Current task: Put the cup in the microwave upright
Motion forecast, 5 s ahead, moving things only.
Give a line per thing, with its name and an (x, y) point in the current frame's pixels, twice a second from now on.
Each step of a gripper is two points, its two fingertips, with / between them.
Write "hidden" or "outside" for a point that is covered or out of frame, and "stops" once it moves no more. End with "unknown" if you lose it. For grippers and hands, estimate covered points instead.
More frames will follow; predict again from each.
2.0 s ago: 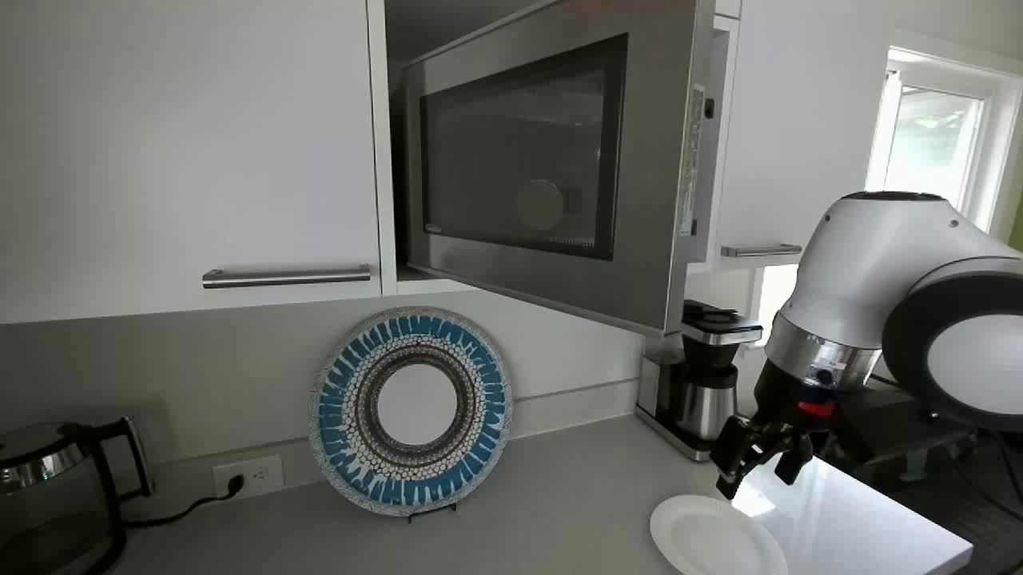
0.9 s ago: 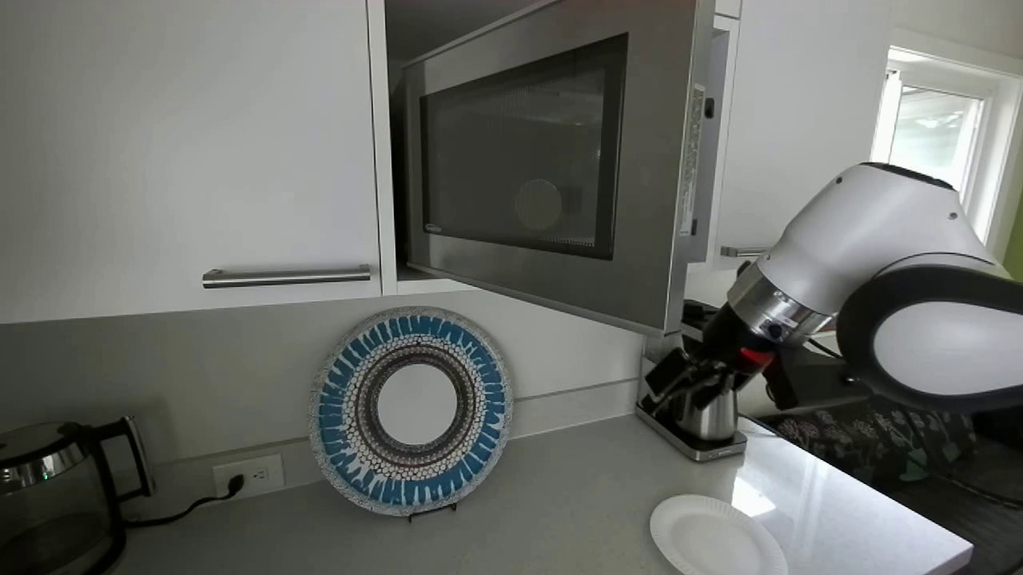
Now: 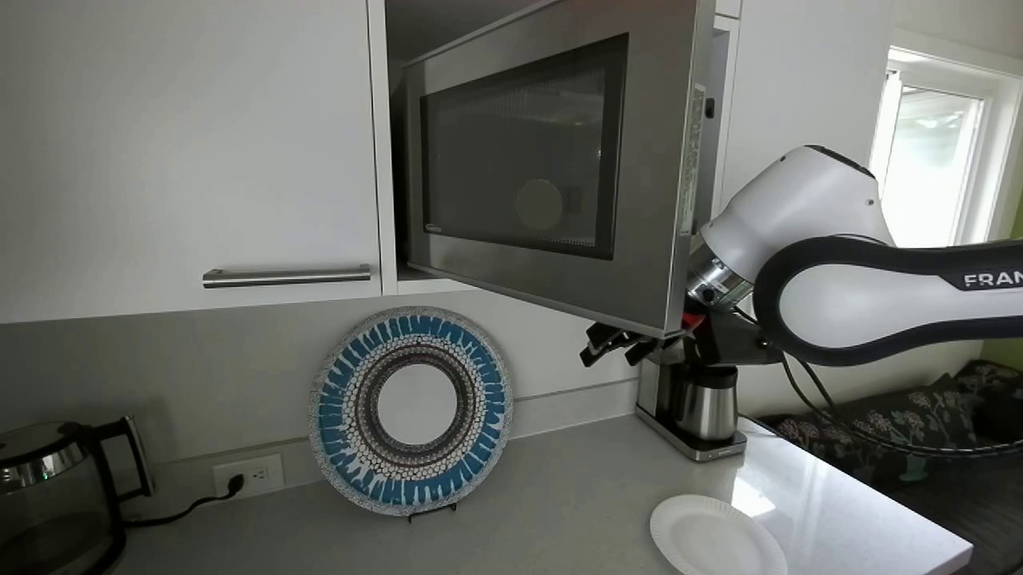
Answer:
gripper: (627, 361)/(586, 363) (637, 340)/(600, 356) (671, 246)/(646, 278) (652, 202)/(630, 240) (653, 200)/(632, 237) (653, 200)/(632, 237) (653, 200)/(632, 237) (653, 200)/(632, 237) (638, 183)/(610, 211) (597, 197)/(559, 210) (583, 199)/(543, 210)

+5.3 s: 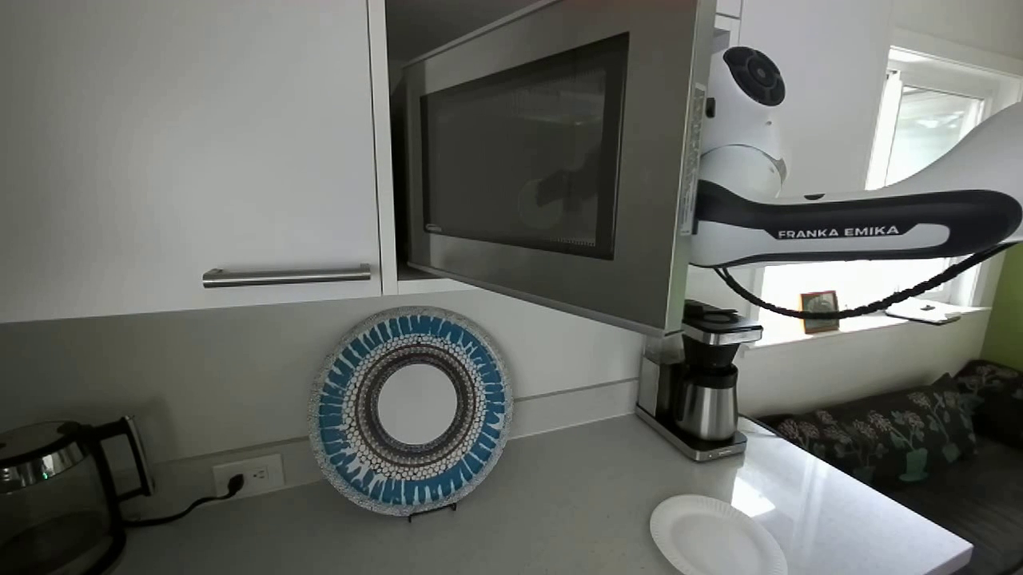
pale cup: (539, 204) (539, 204) (539, 204) (538, 204) (536, 198) (533, 176) (531, 142) (532, 130) (532, 133) (531, 136) (532, 142)
gripper: (580, 196)/(540, 202) (580, 199)/(538, 199) (576, 201)/(535, 198) (563, 211)/(534, 209) (546, 212)/(540, 211) (532, 194)/(530, 194) (524, 152)/(522, 151) (524, 151)/(523, 149) (524, 154)/(522, 152) (518, 165)/(517, 163) (541, 166)/(539, 164)

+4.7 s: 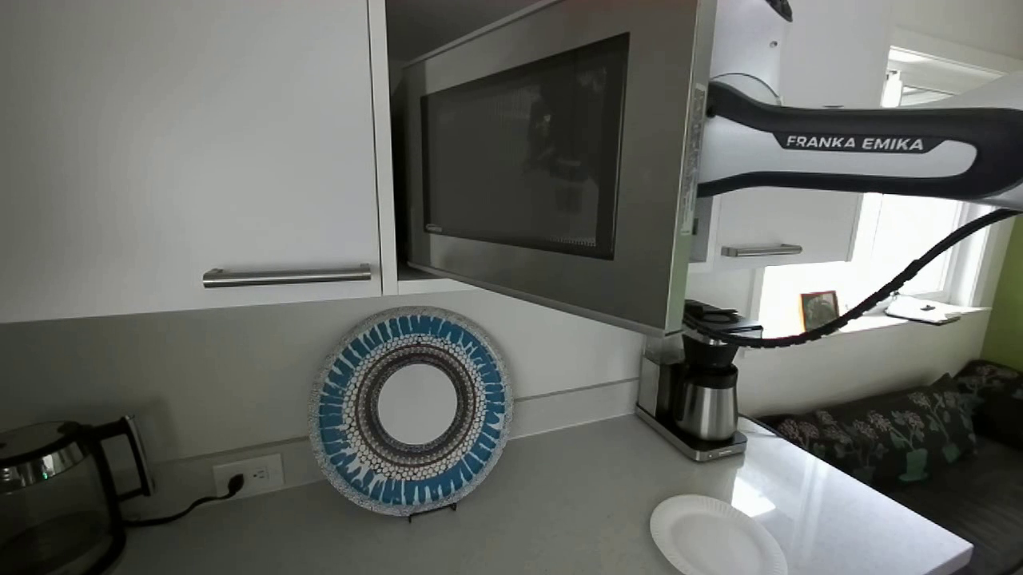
pale cup: (531, 137) (532, 144) (534, 150) (535, 157) (534, 158) (533, 158) (532, 159) (537, 169) (547, 188) (548, 193) (548, 197)
gripper: (526, 170)/(525, 168) (542, 165)/(540, 163) (538, 159)/(537, 157) (537, 153)/(537, 151) (534, 157)/(533, 155) (533, 157)/(532, 154) (530, 148)/(530, 146) (543, 148)/(543, 146) (565, 169)/(564, 168) stops

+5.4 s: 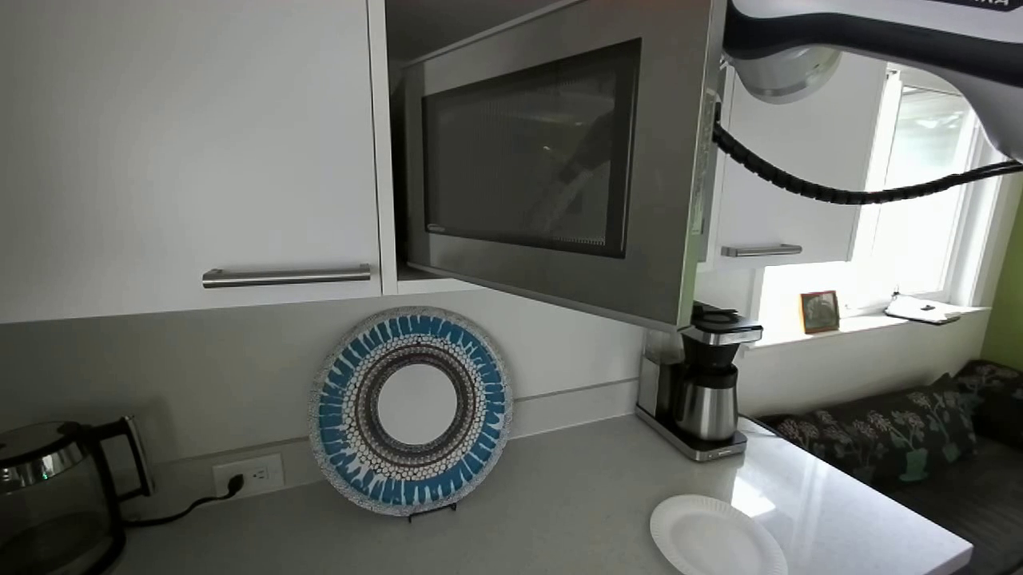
gripper: (564, 182)/(564, 181) (566, 183)/(566, 182) (566, 182)/(565, 181) (561, 191)/(560, 183) (558, 187)/(556, 178) (556, 184)/(556, 183) (555, 187)/(553, 181) (556, 198)/(548, 180) (545, 191)/(540, 180) (539, 198)/(530, 180) (540, 206)/(522, 176)

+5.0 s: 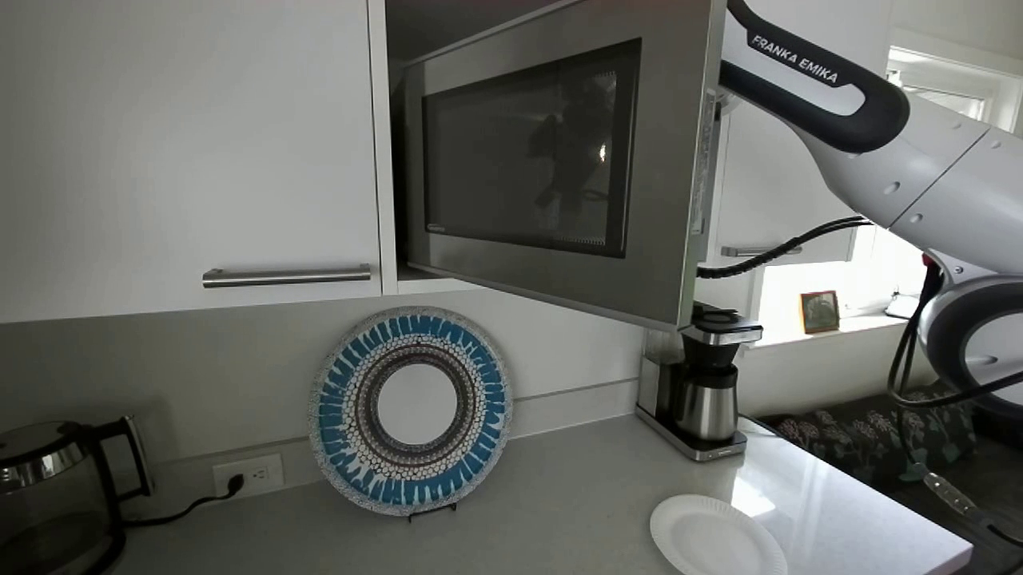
pale cup: (535, 195) (525, 195) (514, 195) (501, 194) stops
gripper: (540, 206)/(522, 176) (531, 207)/(511, 176) (535, 211)/(511, 176) (528, 205)/(497, 166) (526, 202)/(494, 163) (534, 200)/(501, 161) (545, 192)/(506, 155) (590, 166)/(544, 133) (645, 160)/(591, 136) (674, 153)/(611, 137) (678, 151)/(614, 136)

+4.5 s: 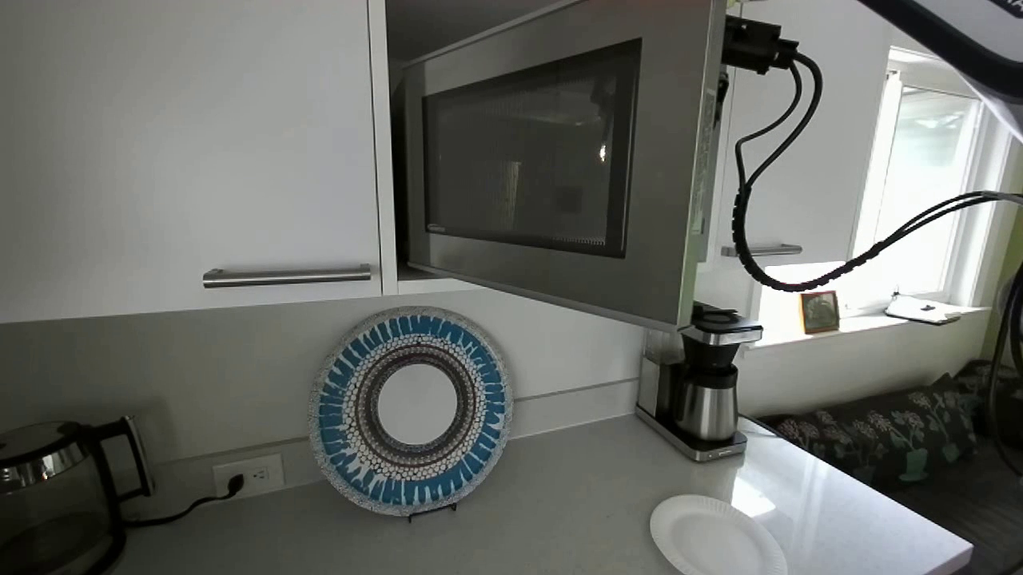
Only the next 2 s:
gripper: (674, 152)/(611, 136) (680, 151)/(616, 137) (735, 118)/(667, 118) (753, 62)/(690, 61) (792, 49)/(726, 53)

